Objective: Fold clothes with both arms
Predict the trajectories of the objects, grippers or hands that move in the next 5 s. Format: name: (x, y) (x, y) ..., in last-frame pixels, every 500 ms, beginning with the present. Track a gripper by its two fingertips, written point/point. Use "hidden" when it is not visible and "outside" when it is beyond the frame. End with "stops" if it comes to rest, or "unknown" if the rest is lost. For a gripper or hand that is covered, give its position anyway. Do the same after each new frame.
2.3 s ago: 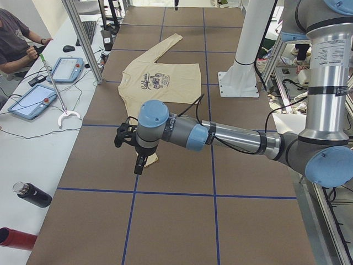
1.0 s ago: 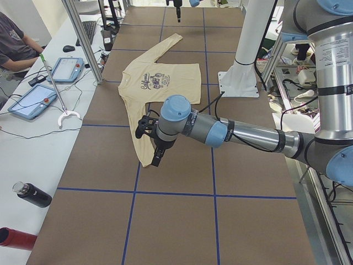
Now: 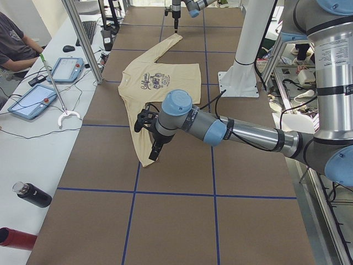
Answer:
robot's right gripper: (176, 33)/(177, 30) (177, 36)/(178, 32) (177, 36)/(177, 34) (176, 36)/(177, 34) (176, 35)/(177, 32) (175, 35)/(177, 32) (175, 35)/(177, 33) (176, 34)/(176, 34) (170, 35)/(170, 35) (156, 40)/(156, 40) (144, 53)/(144, 53)

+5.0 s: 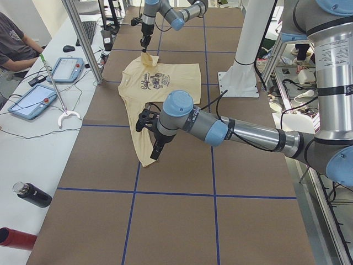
robot's left gripper: (153, 156)/(161, 138) (154, 156)/(161, 139) (154, 157)/(161, 139) (149, 156)/(156, 139) (132, 166)/(139, 152) (136, 164)/(141, 154) (143, 165)/(146, 157) (144, 167)/(147, 160) (145, 167)/(148, 161) (145, 167)/(147, 162) (145, 154)/(145, 154)
robot's right gripper: (144, 54)/(144, 54) (139, 76)/(139, 76) (135, 87)/(136, 86) (135, 86)/(140, 82) (146, 75)/(152, 71) (152, 68)/(157, 64) (153, 67)/(158, 64) (155, 65)/(160, 62) (155, 65)/(160, 61) (155, 64)/(160, 61) (155, 60)/(160, 57)

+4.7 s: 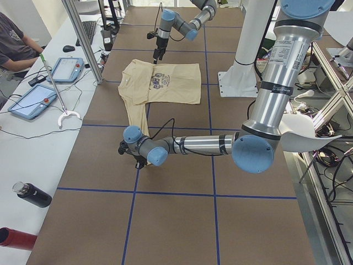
yellow long-sleeve shirt: (156, 92) (156, 89) (156, 86) (157, 84) stops
robot's left gripper: (145, 165)/(146, 162) (144, 138)/(144, 138) (150, 85)/(150, 85) (147, 54)/(147, 54) (148, 50)/(148, 50) (149, 51)/(149, 51) (151, 49)/(151, 49) (150, 50)/(148, 42) (153, 59)/(151, 49) (154, 71)/(153, 60) (154, 74)/(154, 63)
robot's right gripper: (155, 64)/(160, 61) (157, 52)/(161, 50) (160, 40)/(162, 36) (164, 35)/(166, 31) (166, 35)/(167, 30) (165, 35)/(167, 30) (165, 35)/(167, 31) (166, 39)/(168, 35) (179, 55)/(184, 52) (194, 64)/(200, 62) (196, 65)/(202, 62)

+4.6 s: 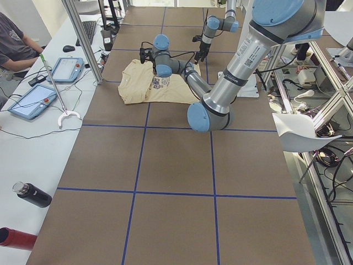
robot's left gripper: (154, 72)/(153, 61) (154, 74)/(154, 63) (154, 74)/(154, 63) (154, 75)/(154, 64) (154, 75)/(154, 64) (154, 76)/(154, 65) (165, 87)/(163, 76) (186, 98)/(183, 89) (196, 103)/(192, 95) (198, 104)/(195, 97) (199, 104)/(197, 98)

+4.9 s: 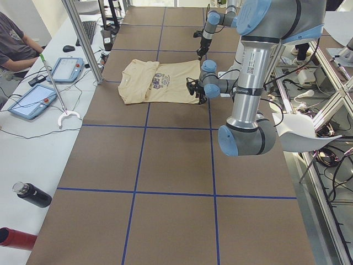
yellow long-sleeve shirt: (159, 82) (161, 81) (163, 81) (166, 80) (167, 80) (168, 81) (164, 81) (161, 81) stops
robot's left gripper: (199, 104)/(196, 98) (199, 103)/(198, 99) (203, 99)/(203, 98) (210, 89)/(210, 89) (216, 83)/(216, 83) (194, 74)/(194, 74) (164, 81)/(164, 81) (150, 87)/(150, 87) (139, 93)/(139, 93) (136, 96)/(136, 96) (136, 97)/(136, 97)
robot's right gripper: (199, 60)/(199, 60) (199, 60)/(199, 60) (200, 60)/(200, 60) (209, 55)/(209, 55) (214, 49)/(214, 49) (196, 48)/(196, 48) (171, 45)/(171, 45) (157, 48)/(157, 48) (151, 55)/(151, 55) (148, 58)/(148, 58) (147, 58)/(147, 58)

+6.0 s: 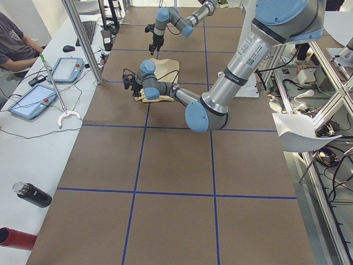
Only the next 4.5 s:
yellow long-sleeve shirt: (160, 81) (160, 81) (160, 81) (161, 80) (166, 78) (171, 75) (178, 73) (188, 70) (193, 68) (193, 68)
robot's left gripper: (134, 96)/(132, 90) (134, 96)/(133, 90) (134, 96)/(133, 90) (134, 97)/(133, 92) (135, 98)/(134, 93) (135, 97)/(134, 92) (139, 91)/(138, 85) (150, 85)/(149, 80) (168, 85)/(166, 78) (183, 90)/(181, 84)
robot's right gripper: (153, 55)/(158, 52) (173, 55)/(179, 53) (175, 61)/(181, 60) (173, 63)/(179, 62) (174, 64)/(177, 63) (187, 60)/(187, 60) (210, 58)/(210, 57) (223, 58)/(224, 56) (211, 58)/(218, 52) (178, 47)/(187, 44)

